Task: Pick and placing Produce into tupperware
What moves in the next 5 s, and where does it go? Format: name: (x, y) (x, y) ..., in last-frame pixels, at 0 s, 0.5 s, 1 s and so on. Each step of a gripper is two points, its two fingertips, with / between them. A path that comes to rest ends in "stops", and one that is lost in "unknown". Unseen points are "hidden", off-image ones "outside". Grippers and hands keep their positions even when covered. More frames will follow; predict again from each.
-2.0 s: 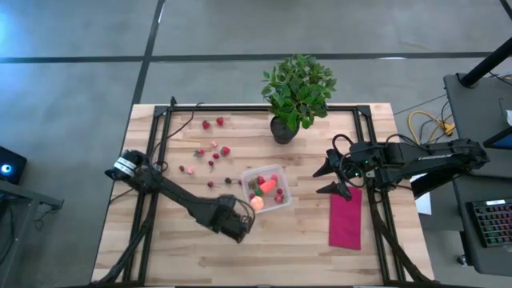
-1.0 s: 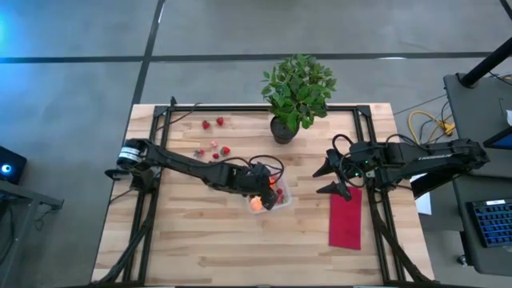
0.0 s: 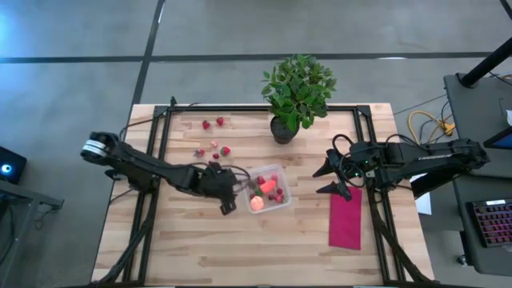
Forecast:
robot's left gripper: (233, 183)/(238, 194) (228, 178)/(231, 188) (233, 175)/(234, 186) (240, 178)/(241, 189) (243, 175)/(244, 186) (242, 175)/(243, 183) (243, 175)/(244, 183) (242, 178)/(243, 181) (239, 170)/(240, 173) (256, 167)/(256, 170) (265, 183)/(267, 186)

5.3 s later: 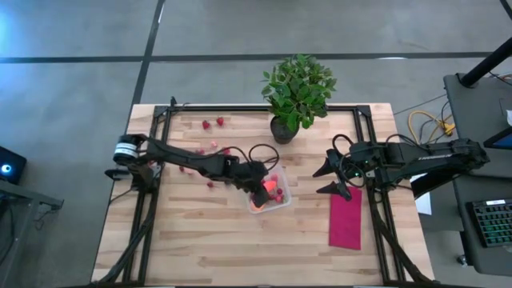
robot's left gripper: (264, 185)/(269, 193) (234, 184)/(238, 194) (231, 184)/(233, 194) (225, 179)/(227, 188) (227, 178)/(228, 187) (228, 174)/(229, 184) (228, 174)/(229, 183) (231, 175)/(232, 179) (232, 177)/(232, 181) (234, 175)/(235, 183) (237, 177)/(239, 185)

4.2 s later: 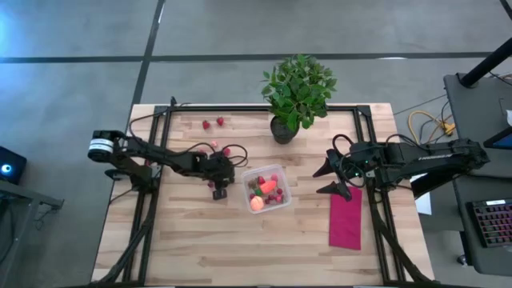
blackberry: (232, 180) (234, 180) (235, 181) (235, 180) (235, 180) (235, 180) (236, 178) (244, 169) (251, 179) (254, 187) (254, 190)
robot's left gripper: (232, 177)/(232, 182) (235, 174)/(236, 182) (238, 176)/(239, 184) (236, 174)/(238, 182) (237, 177)/(238, 183) (237, 176)/(238, 181) (238, 176)/(239, 179) (238, 158)/(239, 162) (251, 183)/(251, 187) (239, 177)/(240, 188) (213, 175)/(214, 184)

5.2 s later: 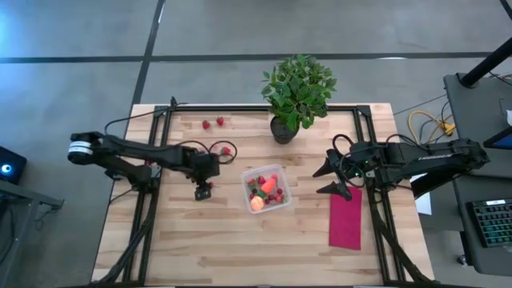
dark red cherry: (210, 185) (210, 185) (210, 185) (210, 185) (210, 185) (210, 185) (219, 183) (240, 177) (250, 178) stops
robot's left gripper: (211, 178)/(212, 187) (217, 176)/(219, 186) (221, 175)/(223, 184) (216, 176)/(216, 186) (213, 179)/(213, 189) (213, 176)/(213, 185) (215, 178)/(215, 182) (236, 169)/(236, 172) (254, 179)/(253, 186) (230, 149)/(231, 159) (226, 147)/(227, 155)

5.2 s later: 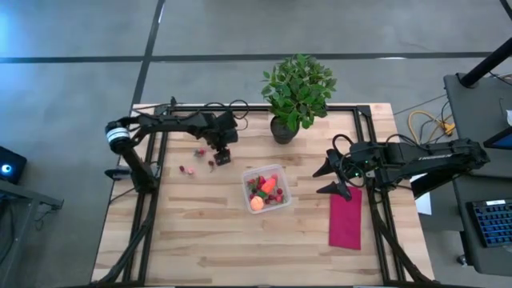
red strawberry: hidden hidden (220, 122) (220, 122) (220, 122) (220, 122) (224, 127) (245, 165) hidden (251, 194) (251, 194)
leafy red strawberry: (225, 151) (210, 165) (198, 177) stops
dark red cherry: (211, 163) (199, 165) (190, 167) stops
robot's left gripper: (227, 148)/(228, 156) (222, 147)/(224, 155) (210, 116)/(217, 121) (216, 119)/(224, 122) (217, 118)/(225, 122) (217, 120)/(223, 122) (221, 121)/(225, 124) (247, 160)/(246, 166) (260, 182)/(261, 189) (224, 155)/(234, 162) (203, 114)/(213, 116)
robot's right gripper: (316, 191)/(313, 177) (316, 191)/(313, 177) (316, 191)/(313, 177) (316, 191)/(313, 177) (316, 191)/(313, 177) (316, 191)/(313, 177) (316, 191)/(313, 177) (316, 191)/(313, 177) (316, 191)/(313, 177) (316, 191)/(313, 177) (311, 177)/(312, 163)

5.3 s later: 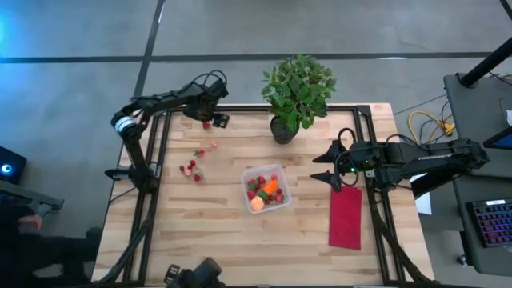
red strawberry: (206, 125) (223, 123) (228, 124) (230, 126) hidden hidden (230, 126) (237, 130) (252, 163) (268, 188) (275, 194)
robot's left gripper: (205, 120)/(215, 124) (201, 123)/(211, 126) (217, 119)/(226, 123) (227, 122)/(234, 128) (229, 120)/(236, 126) (229, 121)/(235, 128) (230, 125)/(234, 129) (233, 125)/(235, 128) (253, 162)/(253, 166) (255, 181)/(260, 190) (211, 145)/(222, 151)

